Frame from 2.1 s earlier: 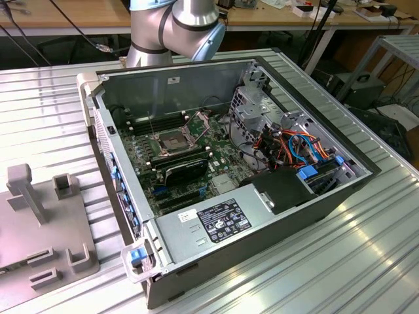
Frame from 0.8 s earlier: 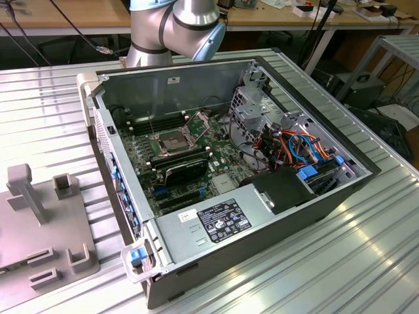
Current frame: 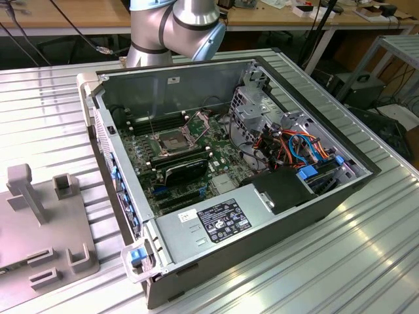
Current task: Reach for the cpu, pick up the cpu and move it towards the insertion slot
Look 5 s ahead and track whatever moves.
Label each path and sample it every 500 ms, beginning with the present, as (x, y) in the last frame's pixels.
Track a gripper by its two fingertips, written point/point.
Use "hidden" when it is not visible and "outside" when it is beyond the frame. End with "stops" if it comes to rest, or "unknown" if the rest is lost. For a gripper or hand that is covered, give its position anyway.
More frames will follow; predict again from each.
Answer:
gripper: outside outside outside outside outside outside outside (4, 142)/outside stops

